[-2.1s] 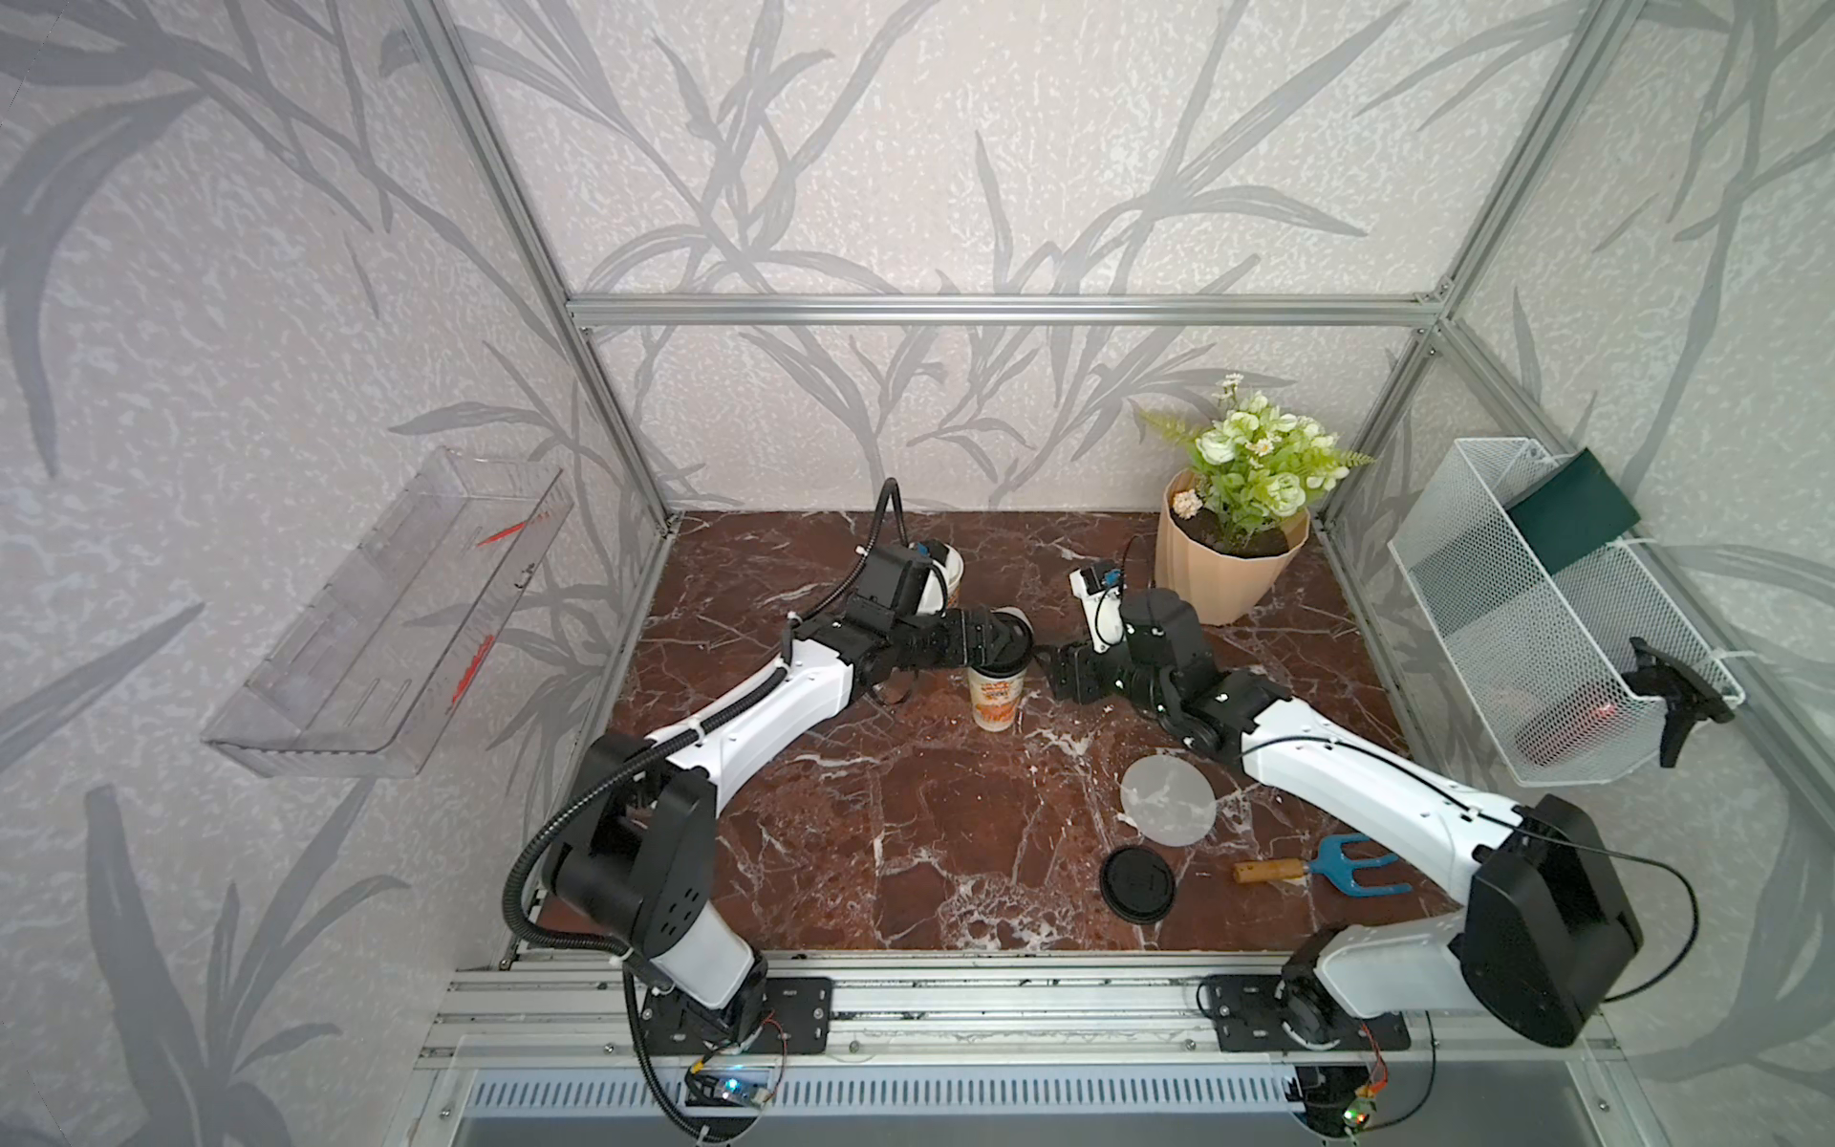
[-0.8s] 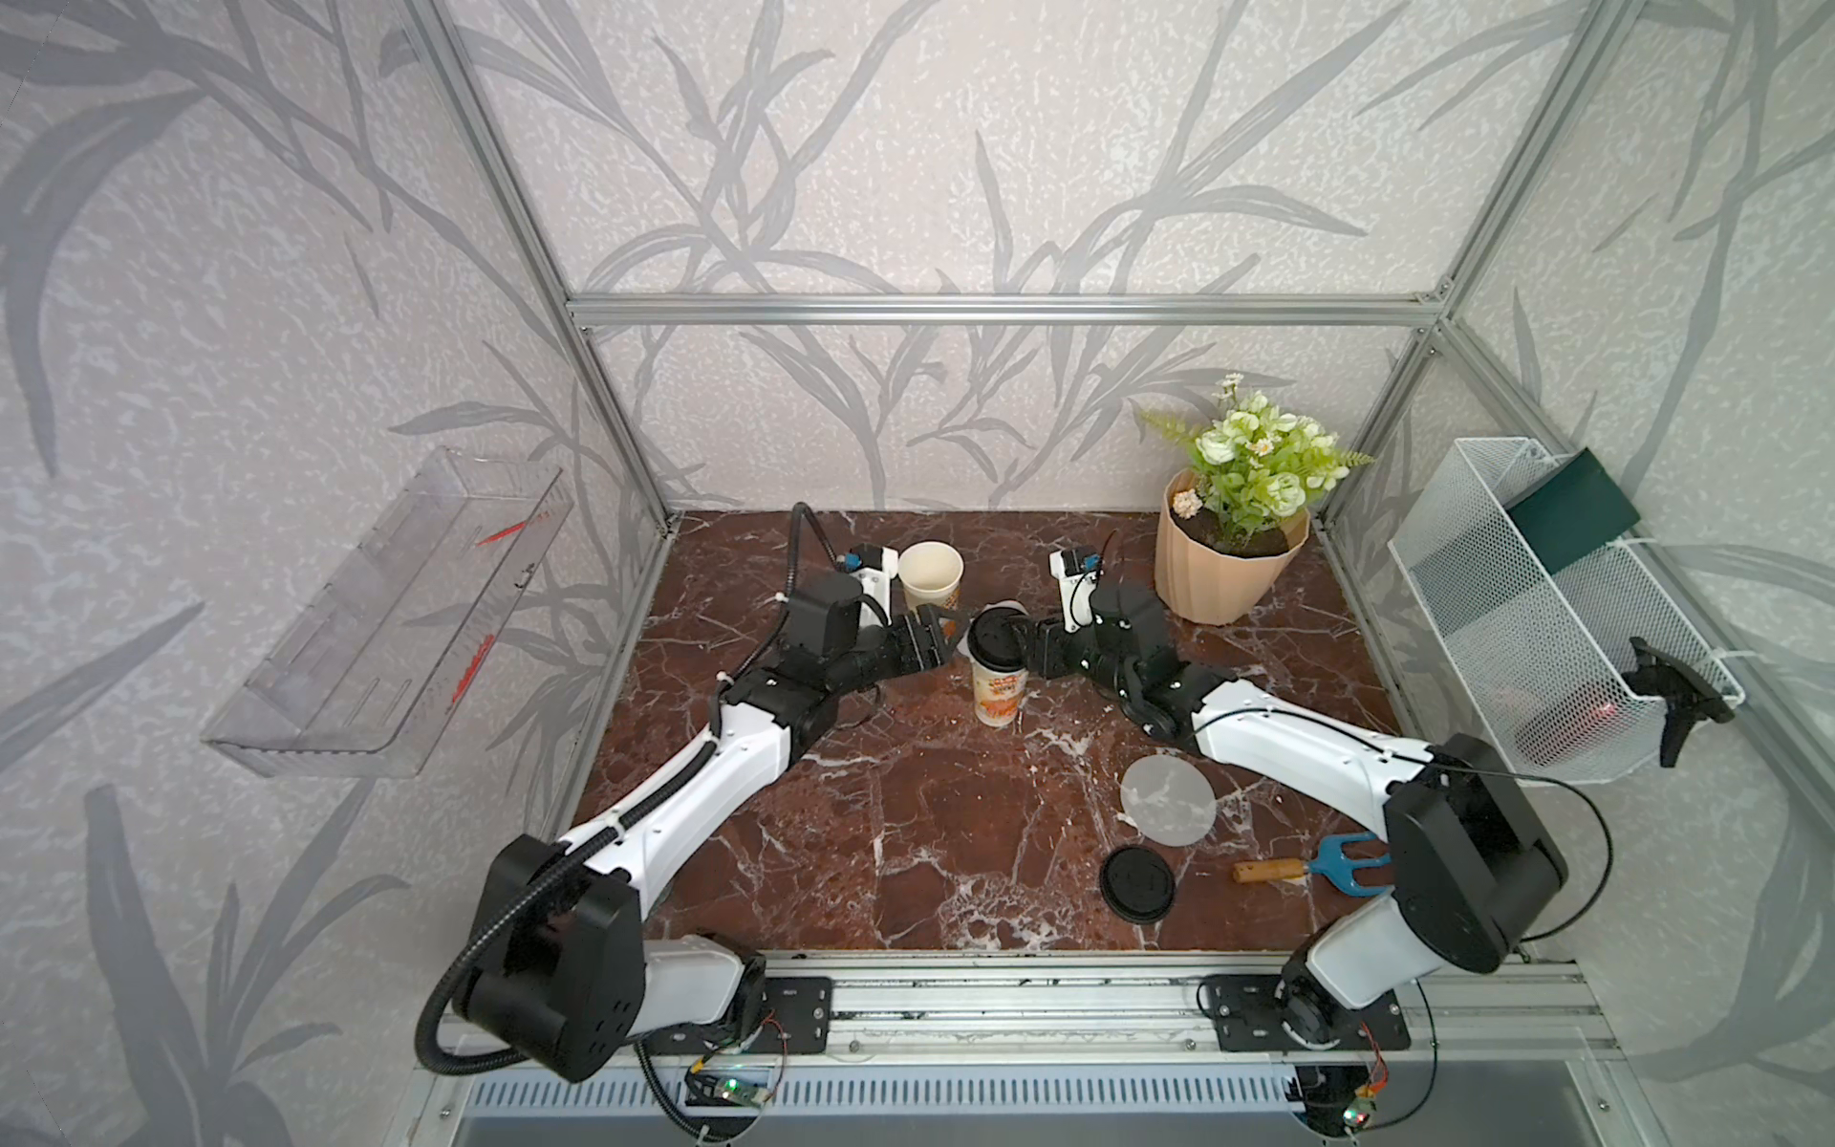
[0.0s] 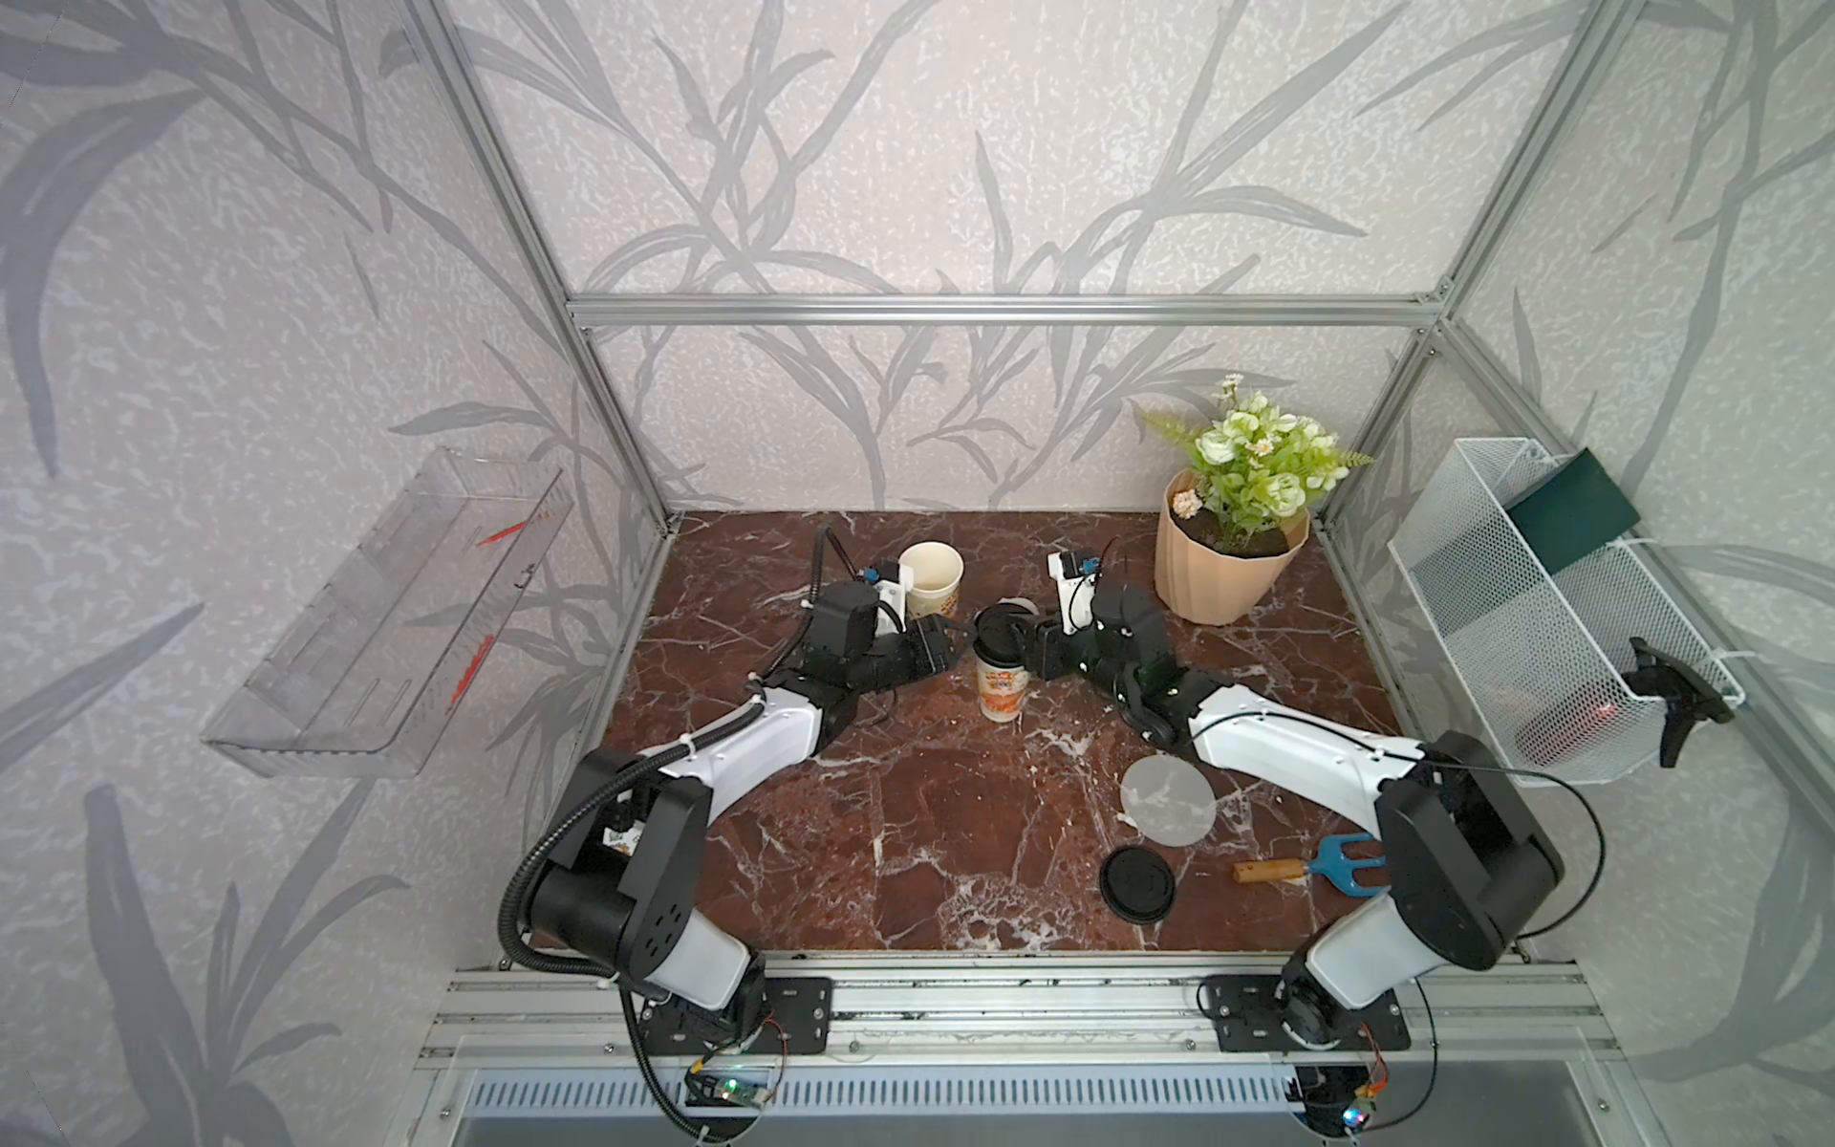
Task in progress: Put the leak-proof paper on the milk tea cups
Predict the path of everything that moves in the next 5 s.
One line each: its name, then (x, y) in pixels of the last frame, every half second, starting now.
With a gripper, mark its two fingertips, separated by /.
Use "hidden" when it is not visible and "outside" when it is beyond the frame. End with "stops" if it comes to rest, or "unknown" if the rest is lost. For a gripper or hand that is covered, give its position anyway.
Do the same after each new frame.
left gripper: (963, 625)/(966, 645) (966, 625)/(969, 645) (969, 625)/(972, 645) (991, 610)/(990, 630) stops
right gripper: (1018, 628)/(1012, 651) (1021, 625)/(1015, 648) (1018, 628)/(1012, 651) (1022, 622)/(1017, 645) (1042, 609)/(1037, 630) stops

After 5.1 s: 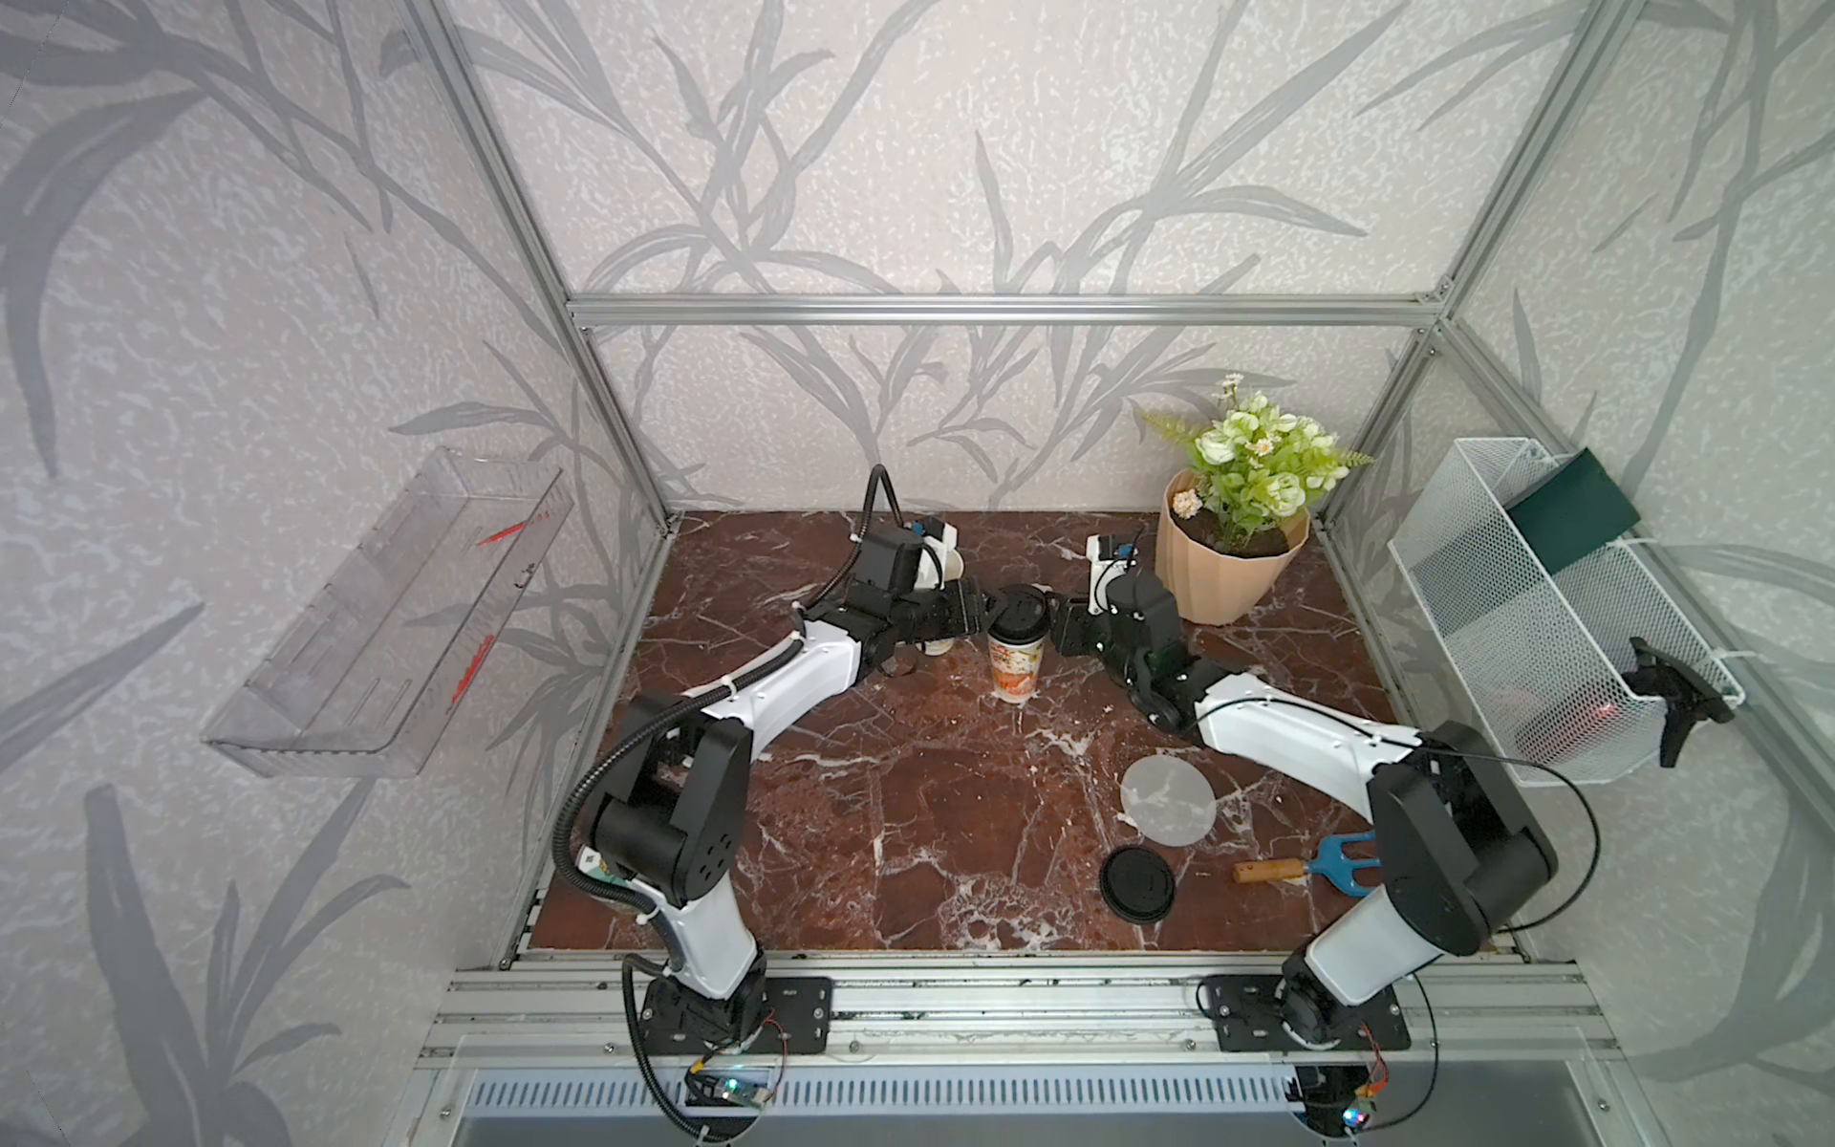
left gripper: (995, 602)/(992, 622) (989, 599)/(986, 619) (989, 599)/(986, 619) (989, 599)/(986, 619) (989, 599)/(986, 619) (989, 599)/(986, 619) (989, 598)/(986, 618) (987, 594)/(984, 614) (986, 586)/(983, 606) (981, 580)/(978, 598) (959, 627)/(951, 656)

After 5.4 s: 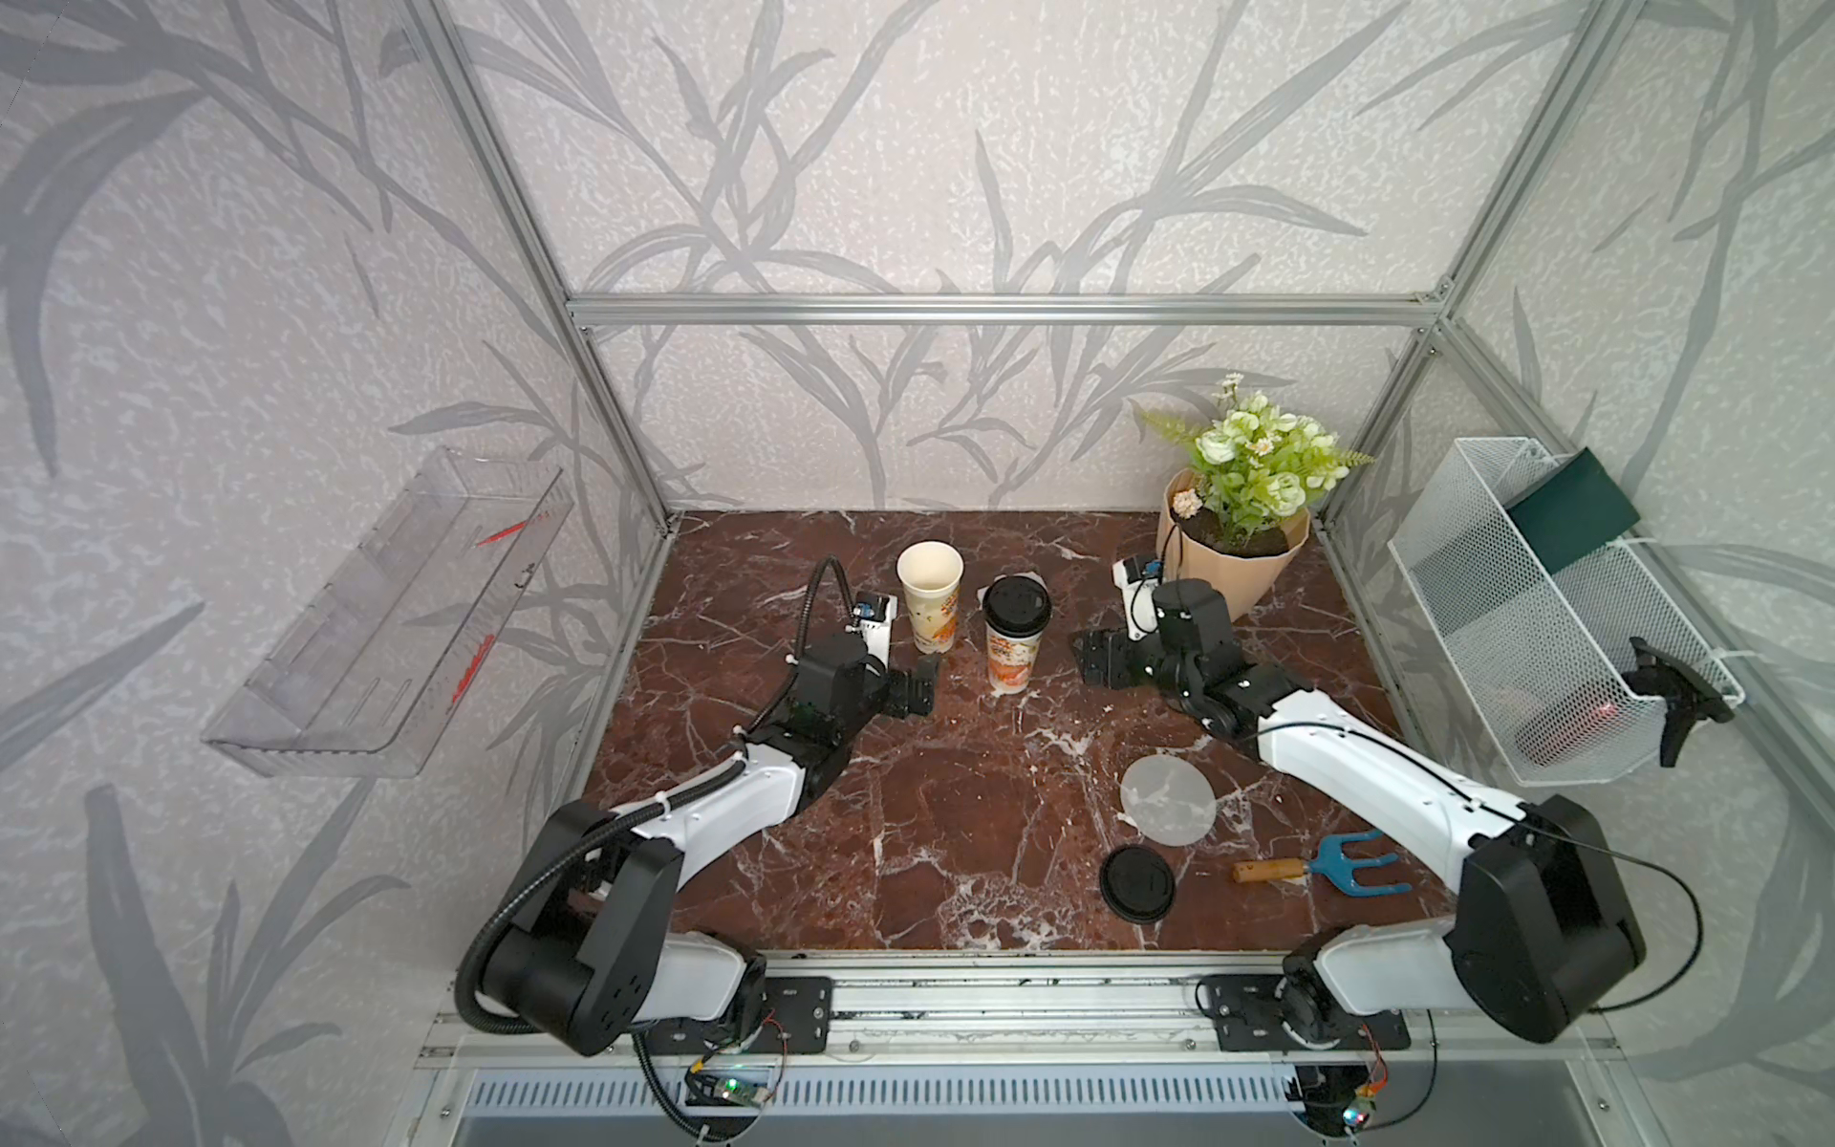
lidless paper milk tea cup: (932, 596) (932, 596) (932, 596) (930, 594) (924, 609) (929, 647) (955, 711) (982, 776) stops
round translucent leak-proof paper: (1167, 800) (1167, 800) (1167, 800) (1167, 800) (1167, 800) (1167, 798) (1169, 790) (1170, 783) (1162, 751) (1113, 703) (1045, 678)
left gripper: (940, 668)/(929, 705) (911, 647)/(951, 671) (906, 629)/(957, 641) (904, 617)/(953, 626) (900, 623)/(946, 629) (906, 654)/(949, 659) (931, 713)/(975, 726) (956, 773)/(1002, 793) (939, 769)/(995, 803) (908, 774)/(971, 800) (908, 703)/(971, 741)
right gripper: (1072, 637)/(1078, 668) (1086, 642)/(1092, 673) (1092, 645)/(1098, 677) (1095, 652)/(1100, 681) (1117, 687)/(1117, 720) (1145, 725)/(1139, 763) (1157, 742)/(1151, 774) (1169, 759)/(1163, 785) (1154, 744)/(1151, 759) (1105, 700)/(1102, 712) (1032, 673)/(1029, 681)

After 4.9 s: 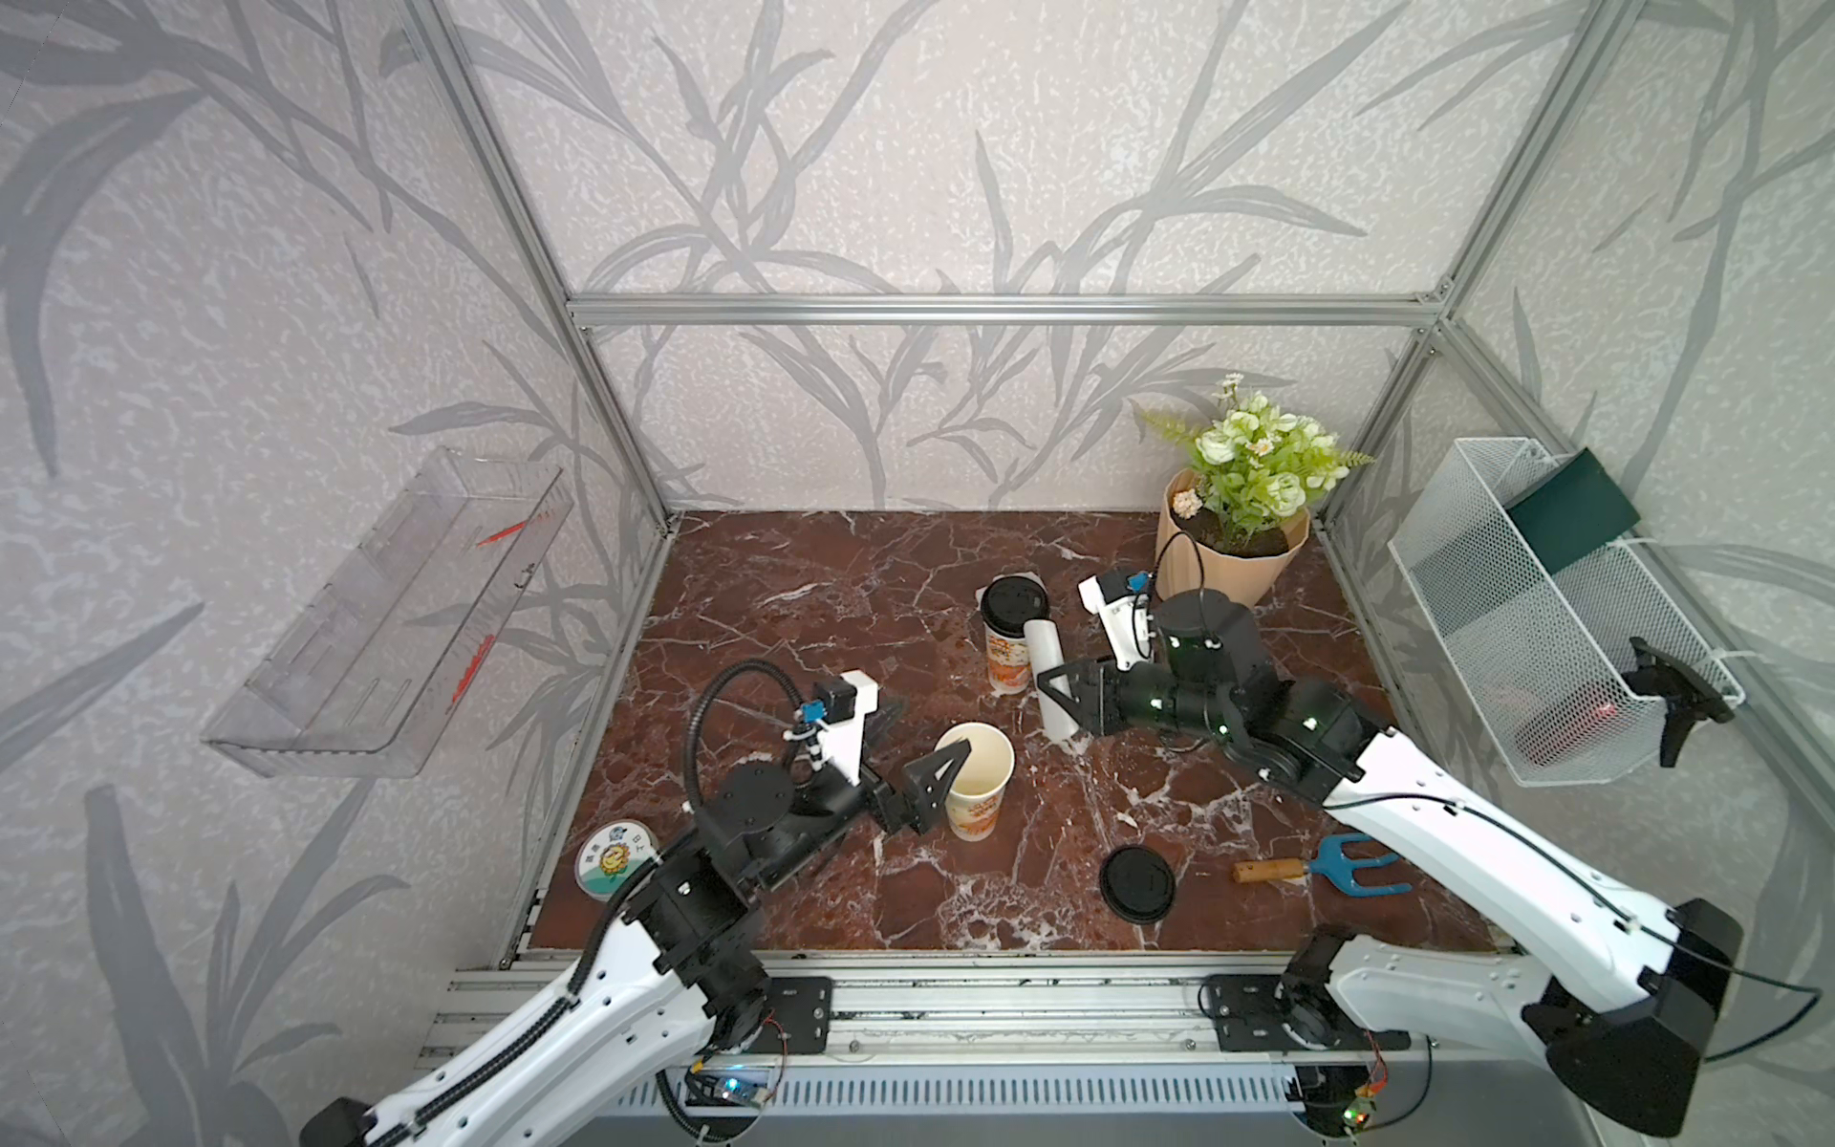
round translucent leak-proof paper: (1052, 680) (998, 671) (981, 671) (980, 695) (979, 718) (977, 739) stops
left gripper: (900, 708)/(969, 746) (958, 671)/(983, 708) (978, 677)/(983, 685) (977, 694)/(981, 703) (976, 712)/(979, 720) (972, 727)/(975, 736) (960, 734)/(963, 743) (948, 741)/(951, 750) stops
right gripper: (1038, 674)/(1035, 682) (995, 665)/(992, 674) (989, 662)/(989, 671) (1009, 679)/(1016, 695) (1028, 695)/(1042, 718) (1043, 709)/(1063, 738) (1040, 713)/(1061, 744) stops

